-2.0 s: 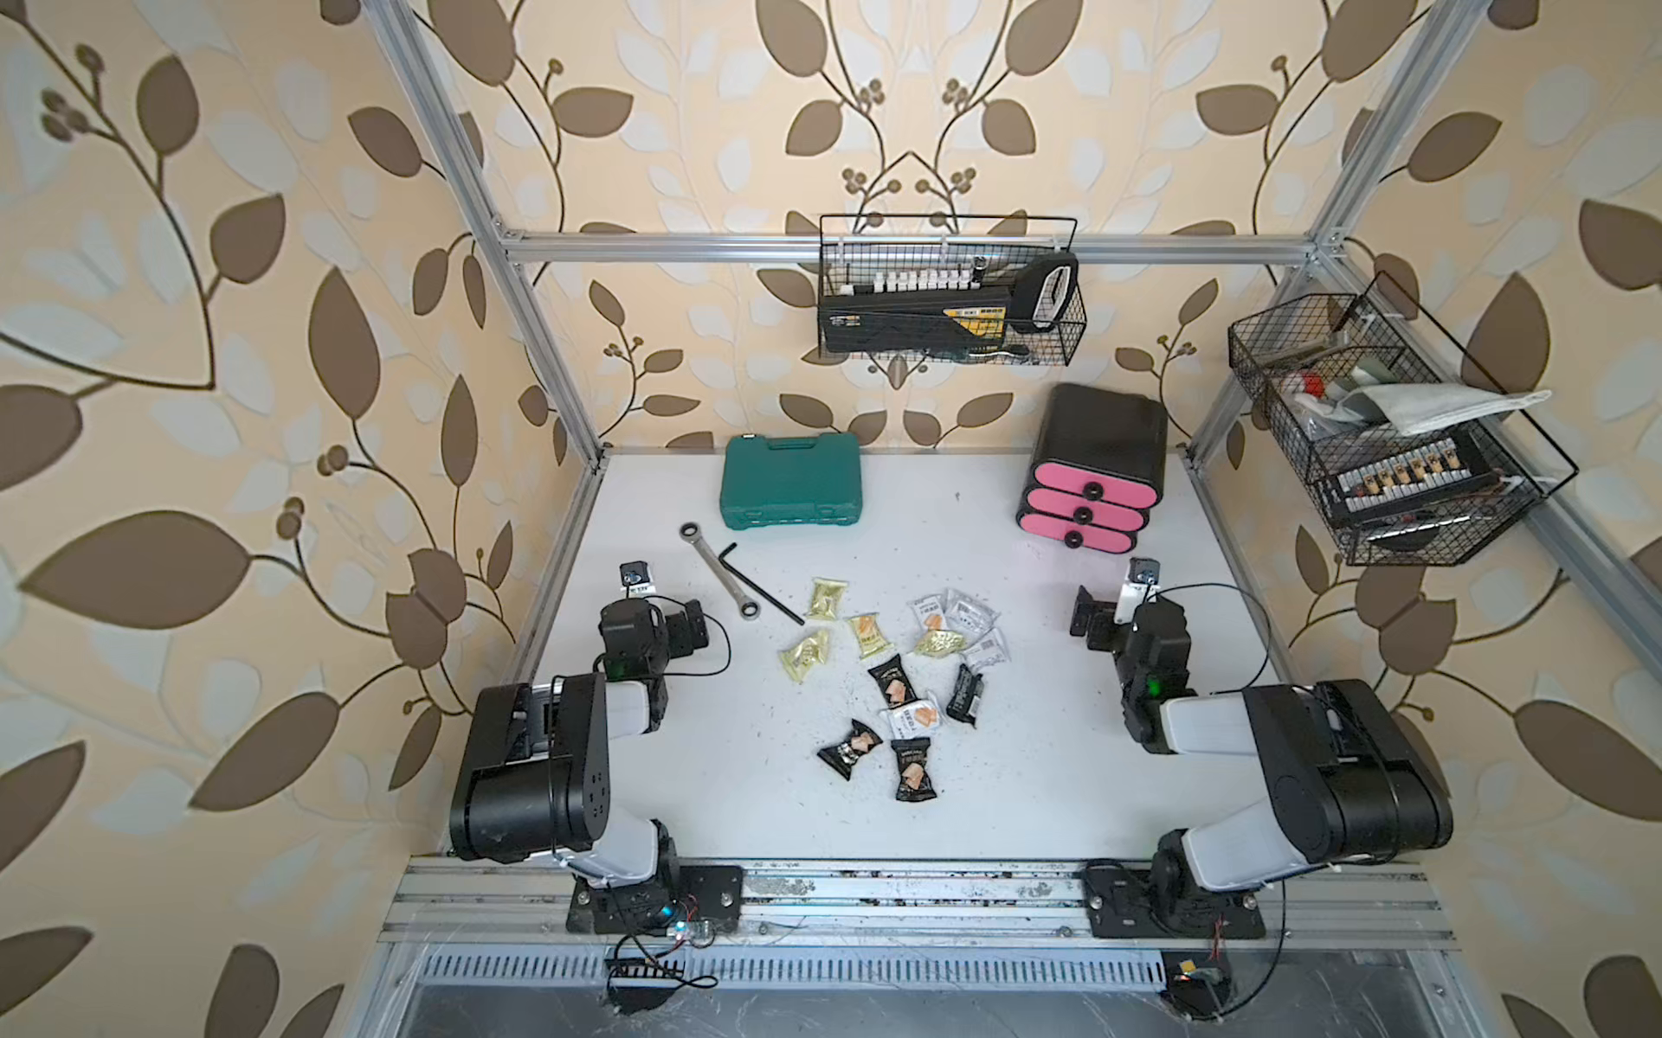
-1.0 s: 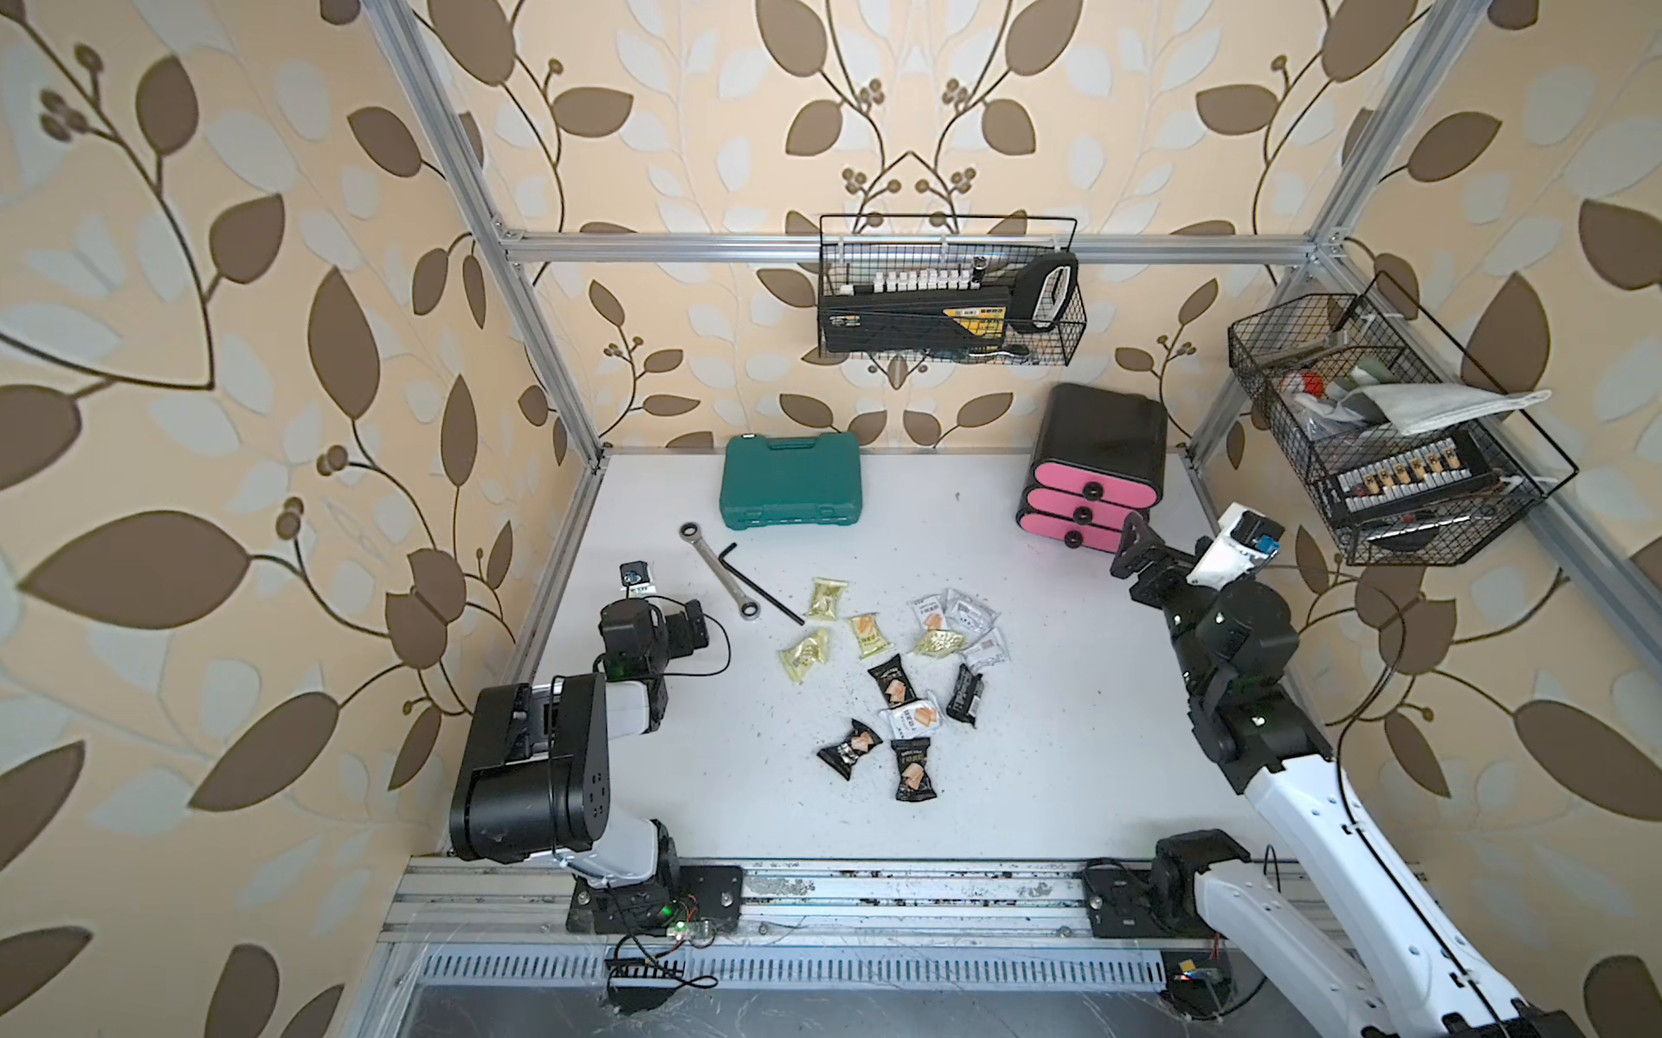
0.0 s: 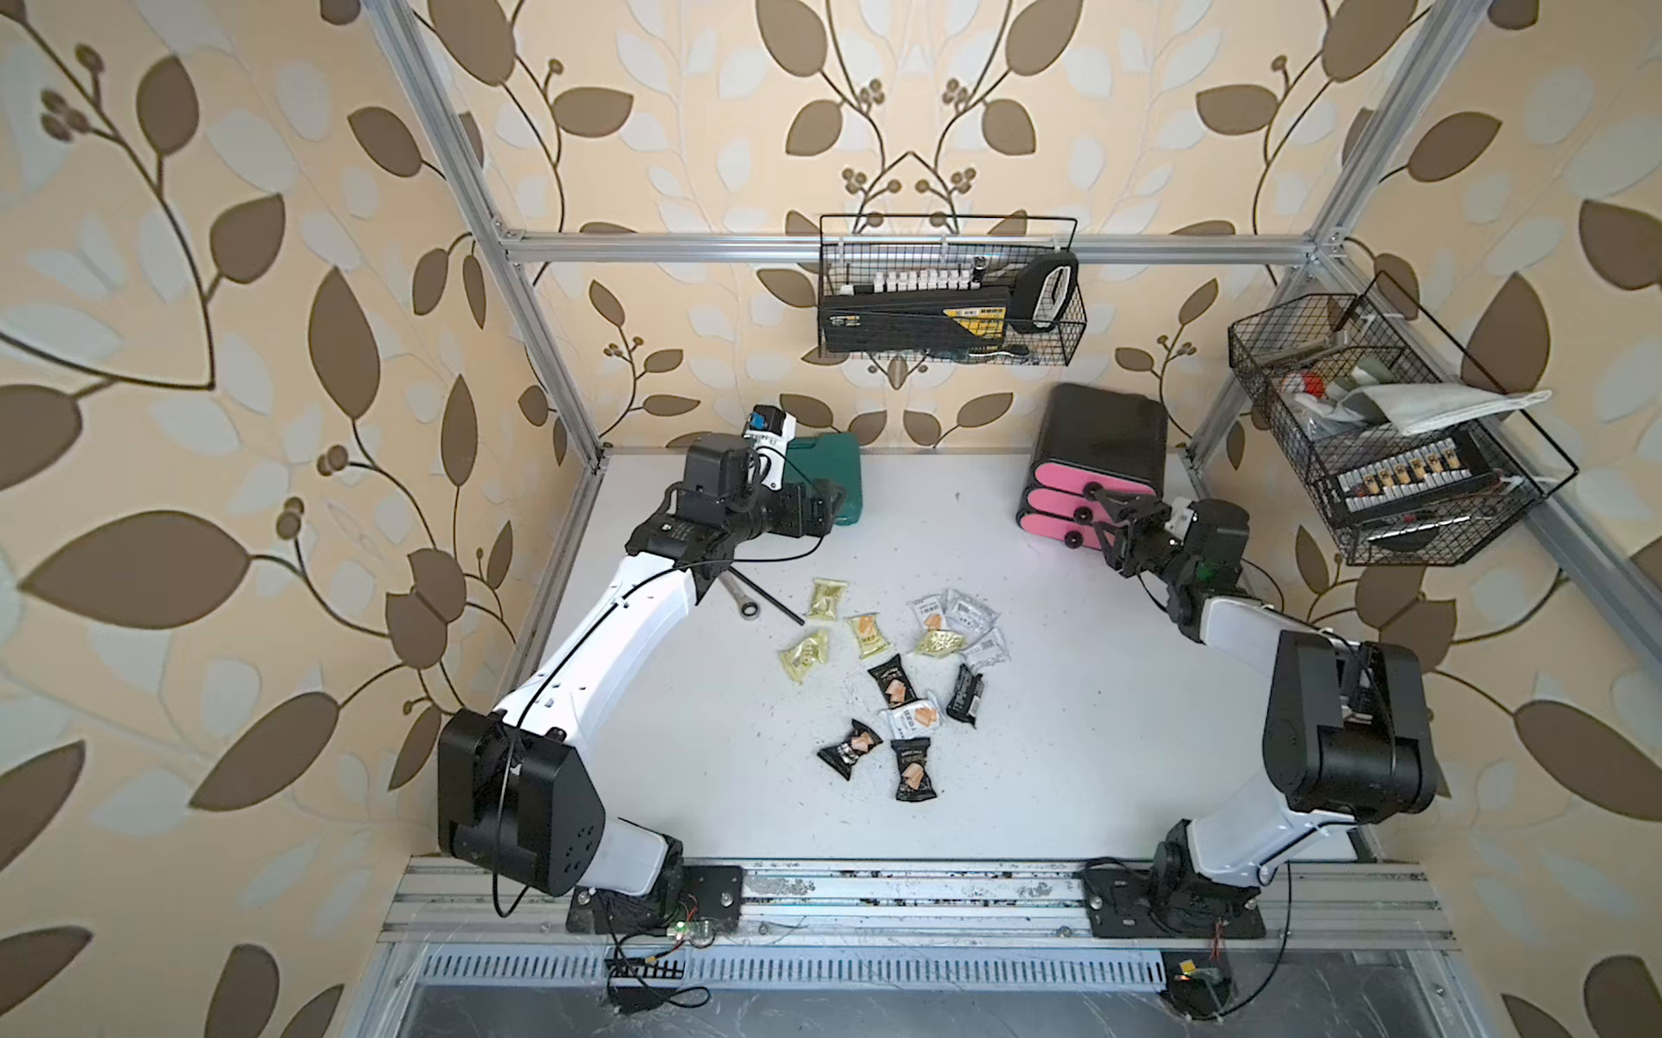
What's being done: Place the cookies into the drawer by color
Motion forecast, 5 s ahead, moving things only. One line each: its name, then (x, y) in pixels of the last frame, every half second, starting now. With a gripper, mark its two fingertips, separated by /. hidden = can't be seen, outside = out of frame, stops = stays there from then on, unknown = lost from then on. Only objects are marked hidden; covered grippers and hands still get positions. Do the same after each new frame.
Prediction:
black cookie packet: (966, 693) (966, 693) (966, 693) (966, 693) (966, 693) (966, 693) (966, 693) (966, 693) (972, 666) (1006, 553) (1049, 516)
pink drawer with black knob: (1096, 477) (1096, 477) (1092, 484) (1082, 500) (1078, 514) stops
robot's left gripper: (783, 484)/(843, 492) (784, 498)/(842, 513) (783, 507)/(841, 522) (779, 507)/(838, 523) (779, 505)/(838, 521) (779, 505)/(838, 521) (786, 507)/(844, 524) stops
robot's right gripper: (1100, 492)/(1096, 522) (1095, 478)/(1091, 504) (1089, 481)/(1087, 495) (1072, 533)/(1072, 547) (1062, 546)/(1065, 576) (1061, 571)/(1075, 603) (941, 663)/(982, 673) (948, 691)/(982, 699) (957, 683)/(975, 687) (1019, 511)/(1037, 517) (1055, 494)/(1071, 501)

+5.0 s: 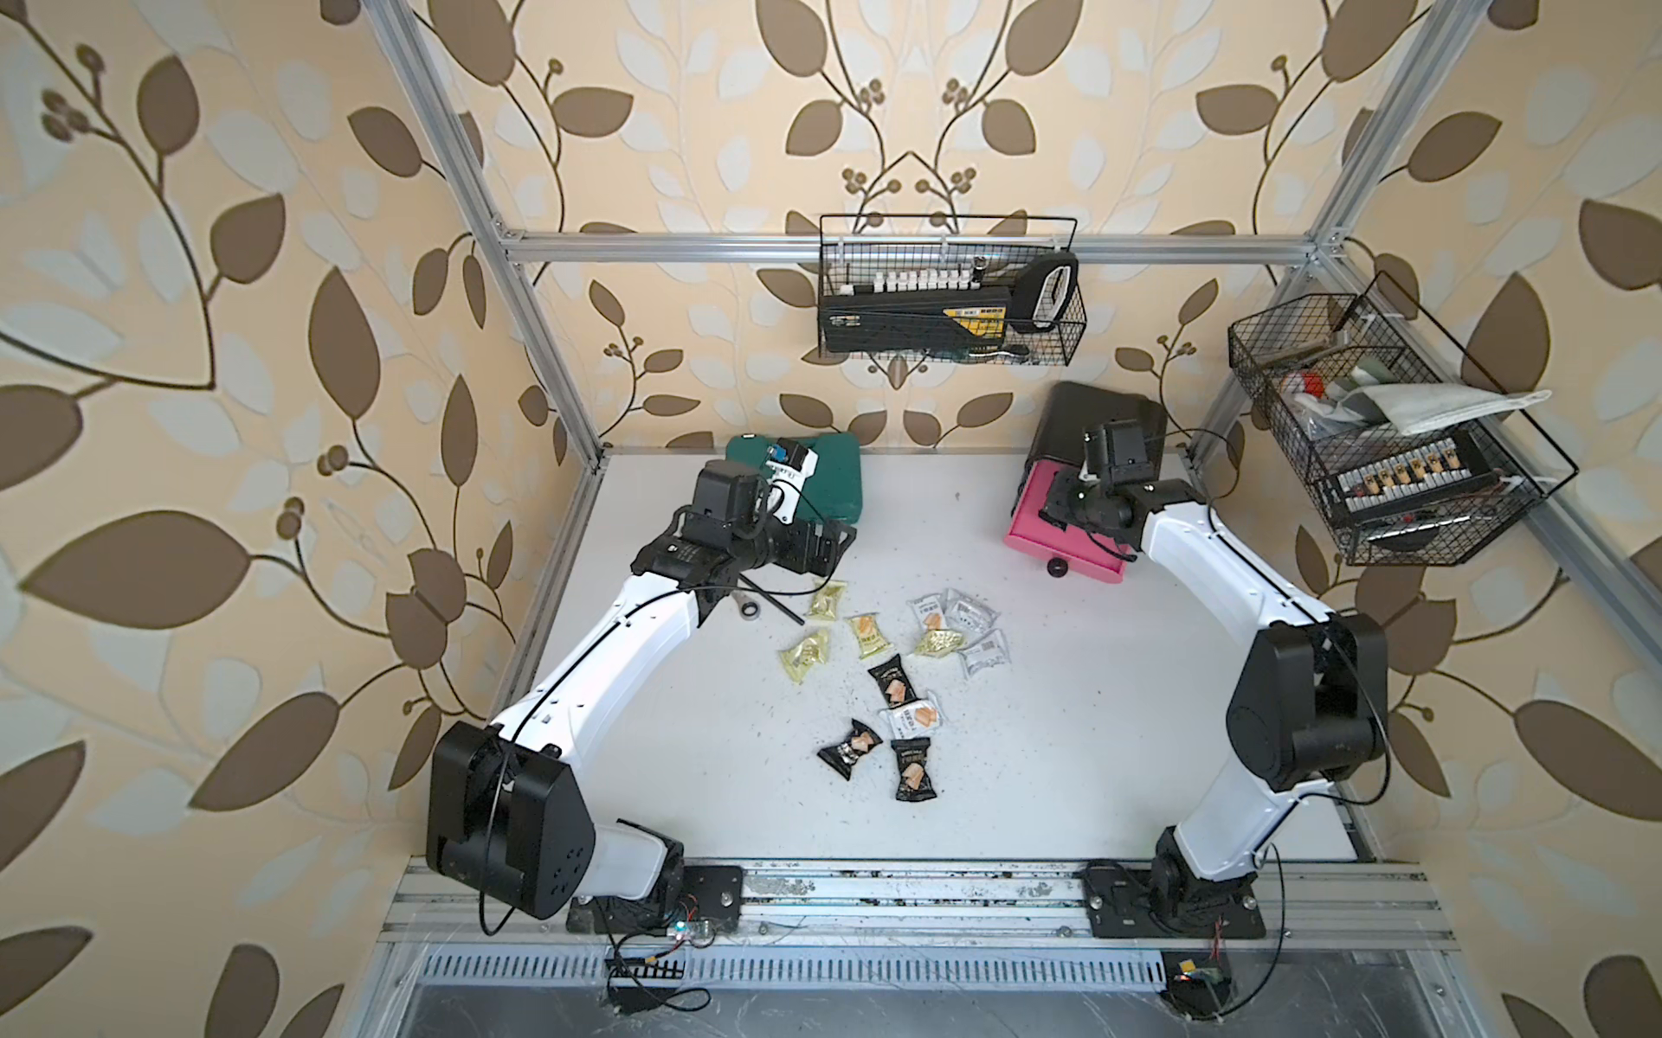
black cookie packet: (914, 768) (914, 768) (914, 768) (914, 768) (914, 768) (915, 766) (935, 720) (1046, 553) (1079, 522) hidden hidden
robot's left gripper: (797, 515)/(853, 534) (798, 515)/(855, 535) (799, 516)/(855, 536) (801, 516)/(856, 537) (801, 516)/(857, 537) (804, 518)/(859, 539) (804, 518)/(859, 540) (861, 539)/(903, 576) (874, 546)/(913, 593) (863, 540)/(906, 585) (850, 536)/(898, 578)
robot's right gripper: (1052, 495)/(1069, 502) (1035, 484)/(1066, 497) (965, 557)/(1000, 557) (890, 756)/(926, 742) (889, 782)/(928, 771) (900, 776)/(923, 771) (916, 711)/(935, 707) (1035, 543)/(1053, 548) (1067, 516)/(1083, 523) (1059, 507)/(1088, 518) (997, 537)/(1029, 541)

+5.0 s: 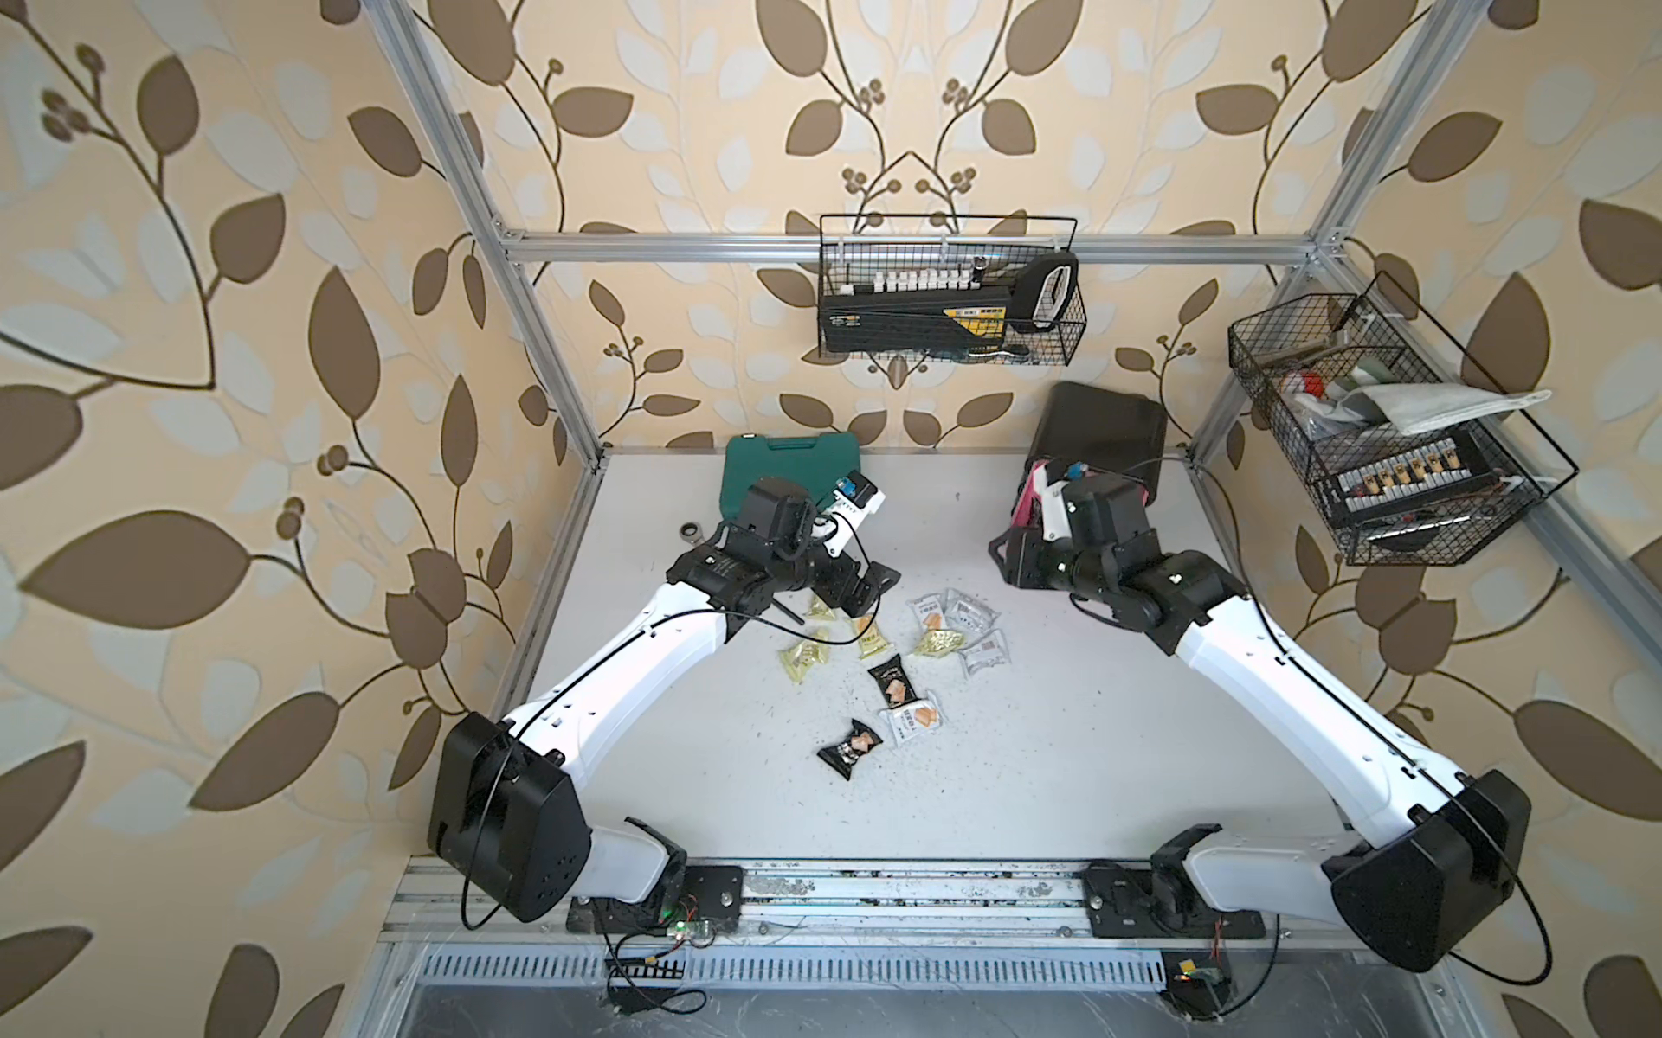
black cookie packet: (893, 682) (893, 682) (893, 682) (894, 684) (904, 680) (965, 603) (1018, 537) hidden hidden (1098, 542) (1101, 545)
robot's left gripper: (849, 536)/(897, 578) (858, 572)/(889, 579) (884, 673)/(923, 670) (871, 680)/(915, 672) (880, 685)/(904, 680) (931, 633)/(952, 631) (1020, 512)/(1040, 512) (1054, 483)/(1073, 485) (1091, 487)/(1110, 490) (1093, 509)/(1119, 514) (1085, 502)/(1123, 510)
robot's right gripper: (989, 549)/(1021, 551) (958, 687)/(991, 683) (987, 704)/(1025, 700) (1003, 712)/(1044, 704) (1045, 692)/(1098, 696) (1103, 658)/(1164, 668) (1145, 647)/(1209, 666) (1157, 658)/(1220, 680) (1159, 666)/(1222, 689) stops

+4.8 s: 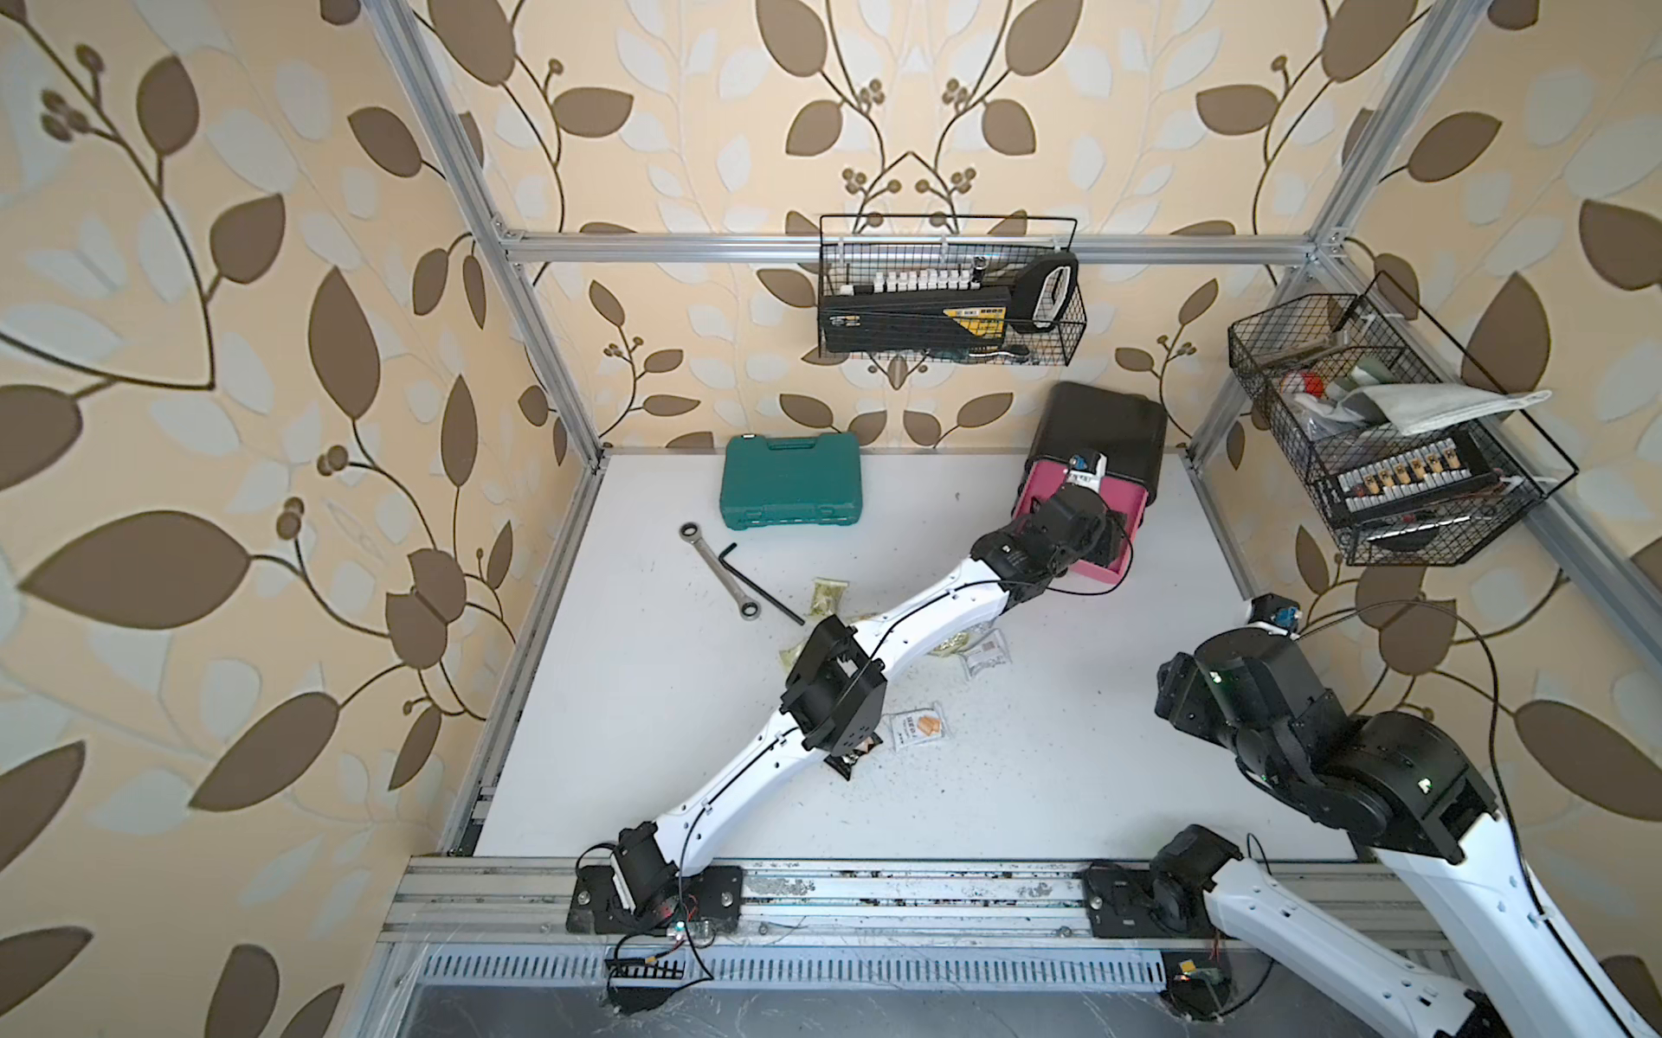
black cookie packet: (849, 747) (849, 747) (849, 747) (849, 747) (849, 747) (870, 745) hidden hidden hidden (1070, 488) (1072, 492)
robot's left gripper: (1088, 508)/(1126, 515) (1015, 488)/(1050, 500) (836, 667)/(873, 684) (824, 724)/(878, 746) (838, 742)/(877, 756) (871, 738)/(885, 741) (969, 605)/(983, 609) (1048, 504)/(1061, 507) (1047, 479)/(1058, 475) (1065, 468)/(1093, 459) (1045, 460)/(1089, 458)
robot's right gripper: (1160, 672)/(1223, 696) (1118, 666)/(1176, 677) (1049, 669)/(1098, 669) (1037, 678)/(1084, 679) (1038, 681)/(1085, 683) (1069, 675)/(1122, 683) (1131, 666)/(1188, 690) (1160, 676)/(1217, 707) stops

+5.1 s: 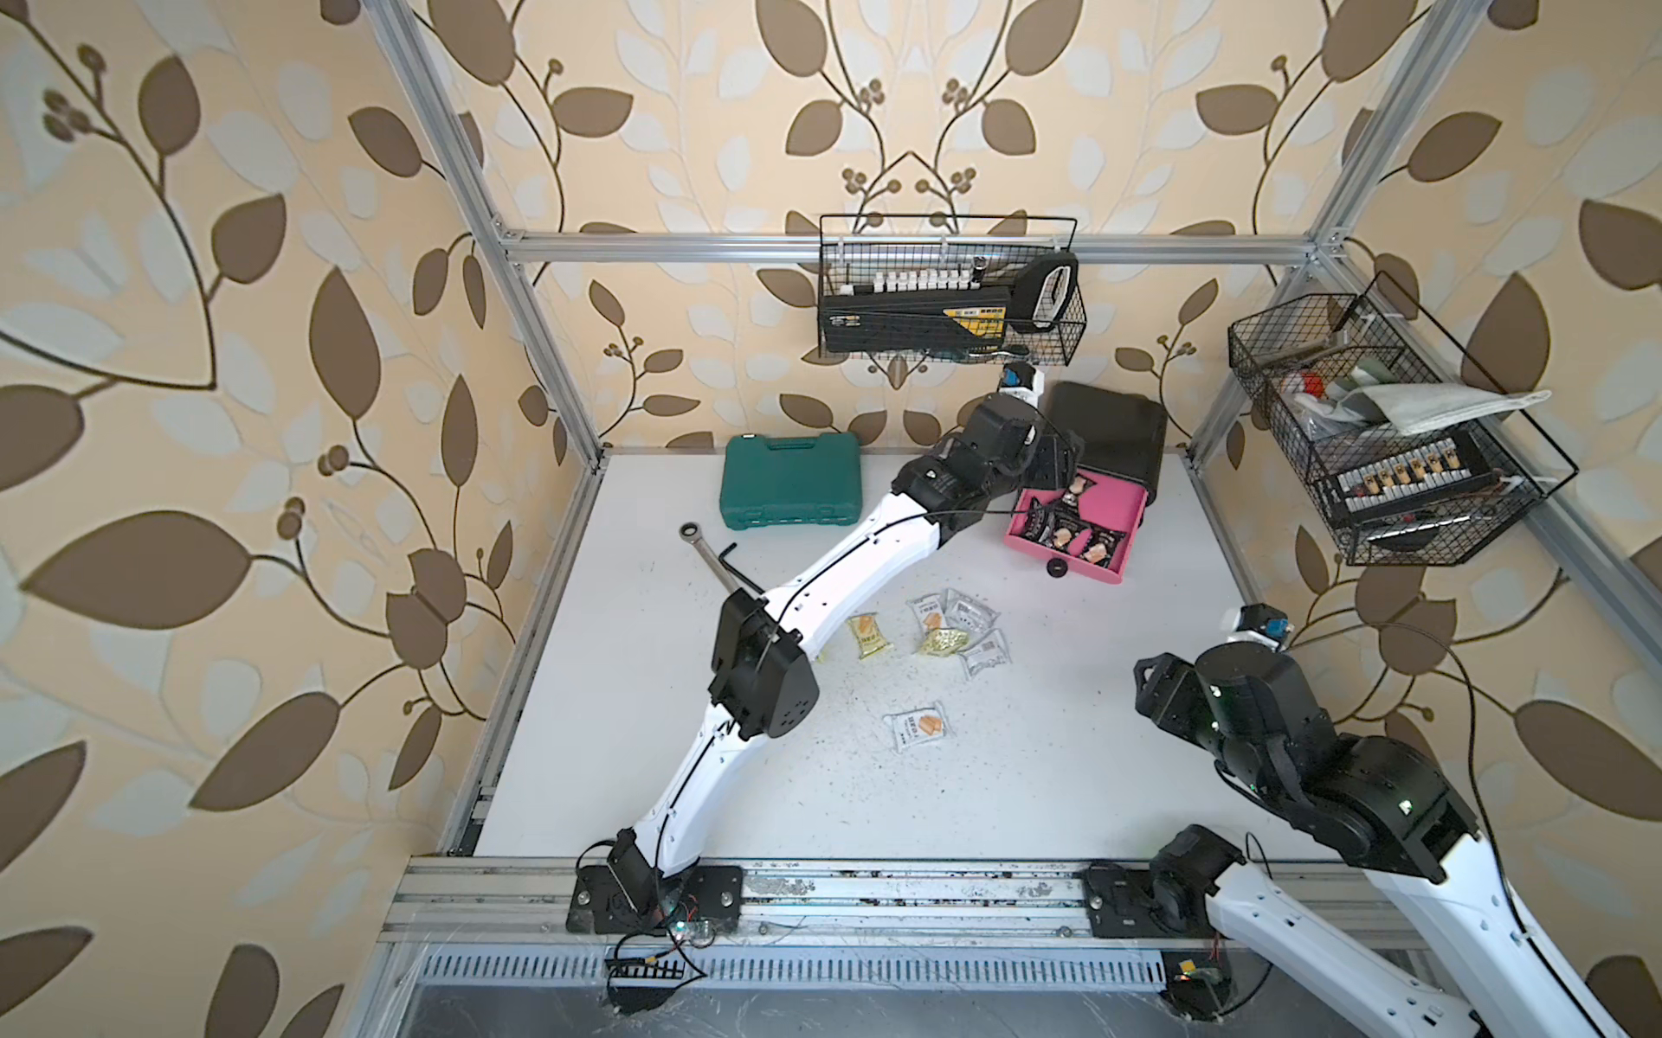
pink drawer with black knob: (1078, 516) (1078, 516) (1078, 516) (1078, 516) (1078, 516) (1078, 510) (1078, 495) (1075, 482) (1070, 470) stops
robot's left gripper: (1036, 443)/(1083, 445) (933, 457)/(986, 494) (874, 540)/(927, 585) stops
robot's right gripper: (1136, 667)/(1191, 692) (1048, 564)/(1084, 594) (1062, 573)/(1069, 602) (1055, 562)/(1058, 586) (1052, 562)/(1053, 579) (1056, 555)/(1057, 566) (1061, 529)/(1063, 542) (1066, 496)/(1068, 509) (1063, 473)/(1065, 486) (1075, 476)/(1077, 501) (1053, 513)/(1053, 535)

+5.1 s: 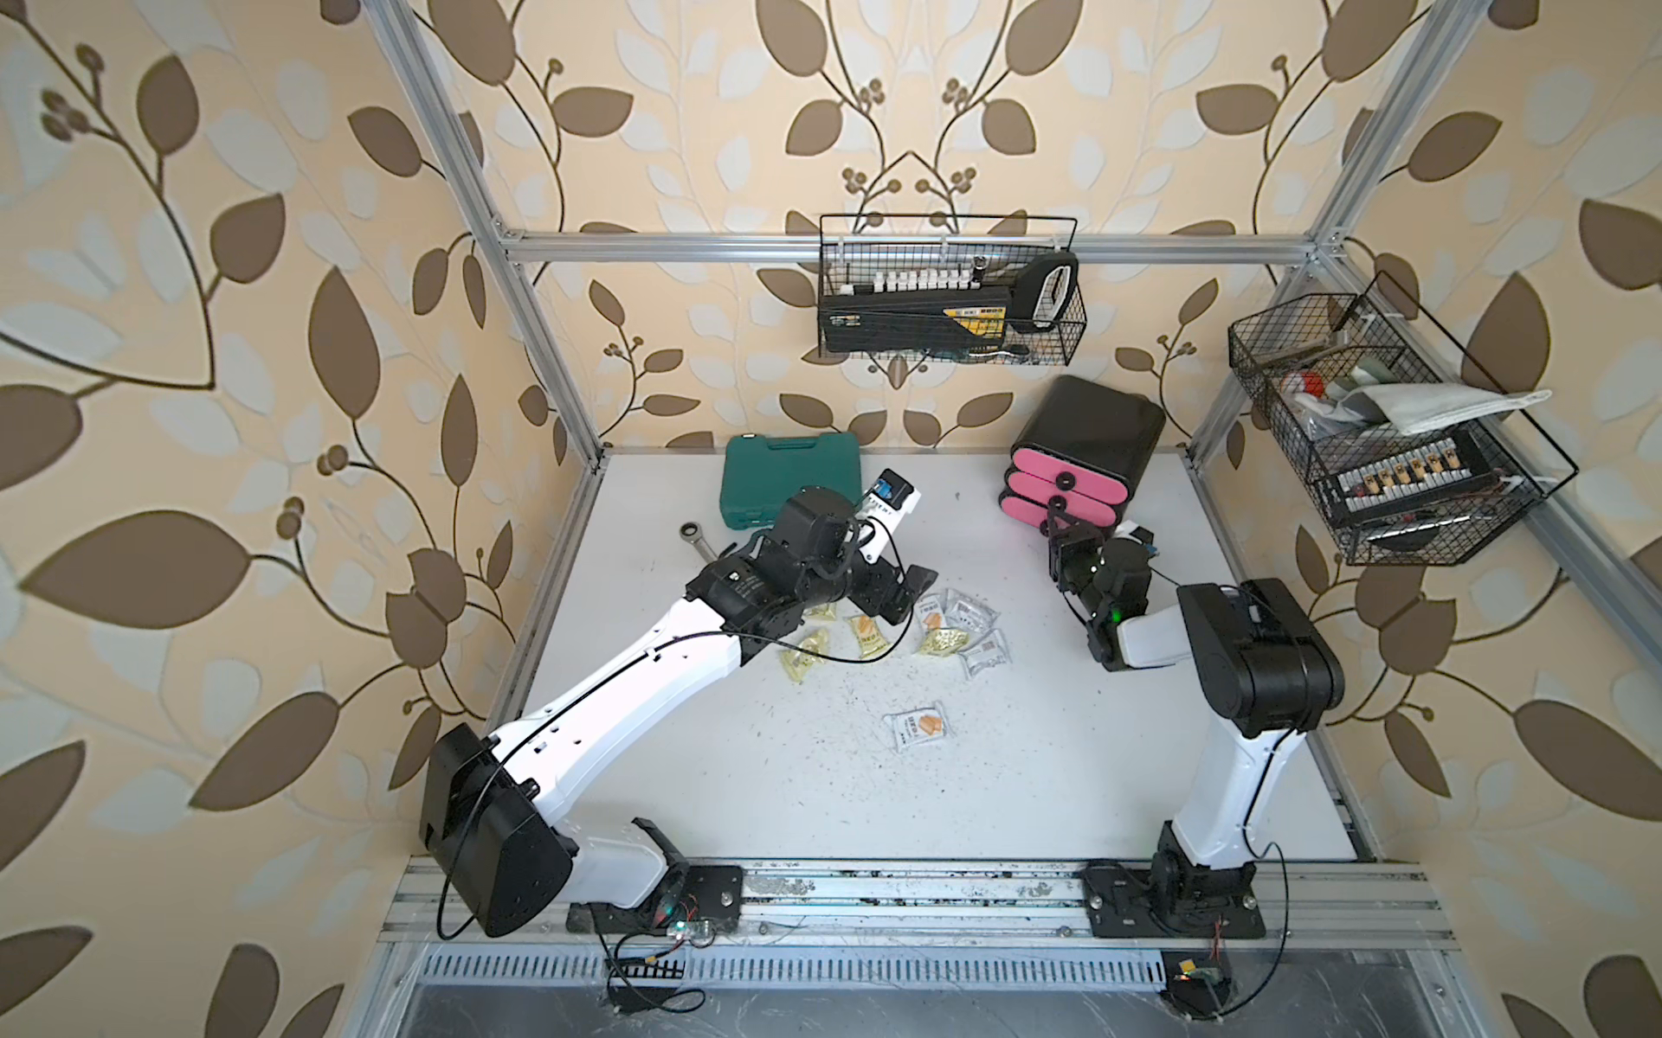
pink drawer with black knob: (1062, 496) (1062, 496) (1060, 491) (1060, 490) (1060, 490) (1060, 490) (1060, 490) (1060, 490) (1054, 501) (1046, 516) (1042, 525)
robot's right gripper: (1052, 511)/(1052, 533) (1056, 495)/(1054, 515) (1057, 499)/(1056, 512) (1051, 517)/(1050, 527) (1060, 500)/(1053, 518) (1063, 496)/(1054, 514) (1063, 484)/(1053, 503) (1057, 487)/(1051, 501) (1049, 504)/(1045, 516) (1022, 554)/(1018, 580) (1015, 586)/(1016, 614)

